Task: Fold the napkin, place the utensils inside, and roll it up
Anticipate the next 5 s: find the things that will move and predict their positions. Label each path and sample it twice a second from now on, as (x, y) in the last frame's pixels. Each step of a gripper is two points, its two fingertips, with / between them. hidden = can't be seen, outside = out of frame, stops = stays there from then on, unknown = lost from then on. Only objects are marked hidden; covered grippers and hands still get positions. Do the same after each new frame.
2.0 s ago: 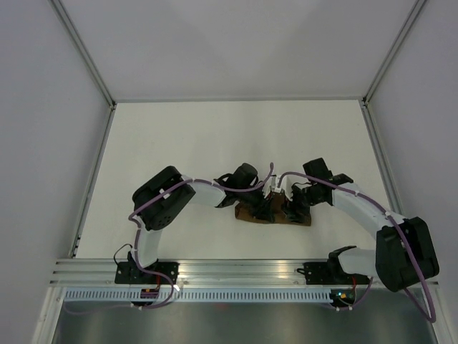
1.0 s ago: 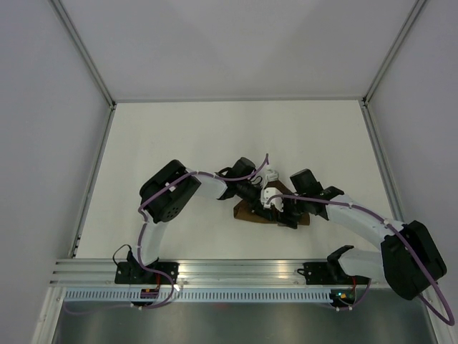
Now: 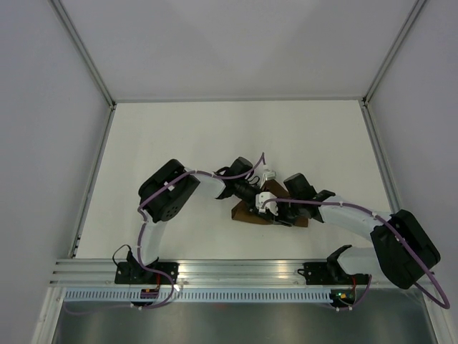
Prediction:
robot's left gripper: (269, 218)/(271, 220) (255, 194)/(258, 196) (256, 201)/(260, 210) (267, 210)/(270, 225) (271, 218)/(271, 218) (273, 219)/(273, 219) (273, 216)/(273, 216) (274, 217)/(274, 217) (273, 219)/(273, 219) (272, 219)/(272, 219) (266, 213)/(267, 214)
robot's right gripper: (273, 223)/(273, 217) (273, 221)/(273, 216) (273, 217)/(273, 214) (275, 220)/(274, 218) (275, 221)/(275, 219) (280, 212)/(280, 204) (292, 201)/(294, 188) (284, 222)/(285, 207) (279, 221)/(279, 208) (276, 220)/(276, 214) (271, 216)/(271, 210)

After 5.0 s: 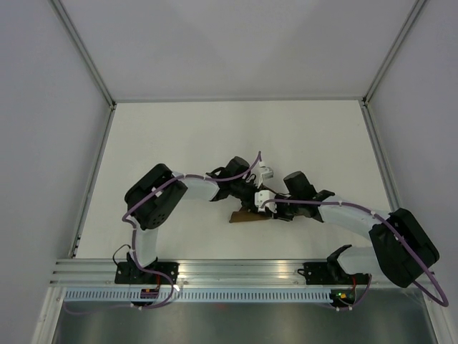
robot's left gripper: (266, 213)/(267, 214) (261, 204)/(262, 205) (261, 196)/(262, 199) (239, 176)/(242, 179) (247, 194)/(256, 207) (259, 203)/(264, 221) (263, 206)/(264, 213) (265, 210)/(266, 216) (265, 210)/(266, 215) (268, 211)/(269, 214) (267, 216)/(268, 219)
robot's right gripper: (271, 216)/(271, 210) (266, 210)/(266, 204) (269, 214)/(269, 209) (267, 214)/(266, 209) (267, 211)/(266, 208) (267, 211)/(267, 208) (267, 214)/(267, 212) (272, 214)/(272, 206) (286, 195)/(289, 183) (278, 221)/(279, 205) (271, 220)/(271, 212)

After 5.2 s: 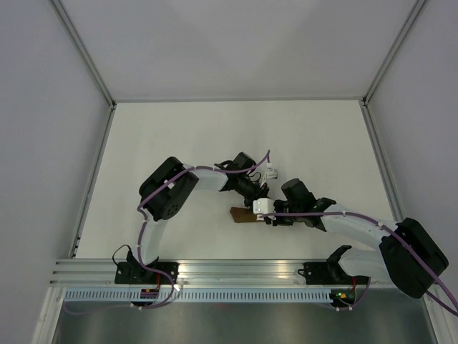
robot's left gripper: (267, 216)/(268, 219) (258, 197)/(262, 203) (234, 186)/(243, 194) (252, 204)/(259, 220) (263, 200)/(266, 216) (268, 210)/(269, 211) (268, 209)/(268, 210) (266, 208)/(267, 208) (267, 207)/(267, 207) (267, 208)/(268, 210) (263, 198)/(267, 202)
robot's right gripper: (271, 219)/(271, 213) (271, 220)/(270, 213) (271, 214)/(271, 209) (271, 212)/(271, 209) (271, 212)/(271, 209) (271, 212)/(271, 208) (278, 204)/(279, 194) (291, 200)/(295, 185) (278, 217)/(280, 199) (271, 216)/(271, 201) (270, 210)/(270, 204)

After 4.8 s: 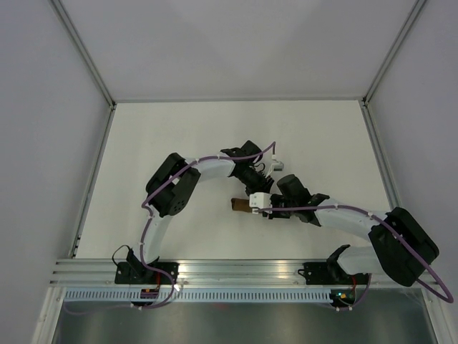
brown napkin: (267, 208) (266, 202) (262, 185) (259, 168) (263, 160) (266, 153) (267, 153) (268, 154) stops
robot's left gripper: (266, 206)/(268, 209) (250, 169)/(256, 173) (232, 165)/(240, 168) (224, 167)/(233, 171) (225, 170)/(234, 173) (228, 175)/(236, 177) (233, 176)/(241, 178) (240, 175)/(247, 176) (256, 163)/(263, 164) (261, 162)/(268, 162) (264, 161)/(271, 161)
robot's right gripper: (270, 211)/(270, 205) (268, 207)/(269, 202) (263, 190)/(266, 186) (257, 171)/(261, 170) (262, 163)/(266, 163) (264, 155)/(269, 156) (264, 154)/(271, 156) (265, 155)/(272, 157) stops

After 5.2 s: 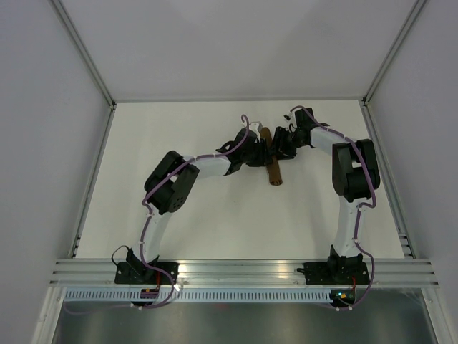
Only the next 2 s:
robot's left gripper: (264, 161)/(272, 161) (265, 160)/(273, 160) (266, 160)/(273, 160) (263, 156)/(272, 156) (228, 157)/(239, 159)
robot's right gripper: (267, 155)/(275, 158) (269, 153)/(277, 156) (271, 149)/(279, 151) (280, 140)/(289, 141) (315, 142)/(329, 142)

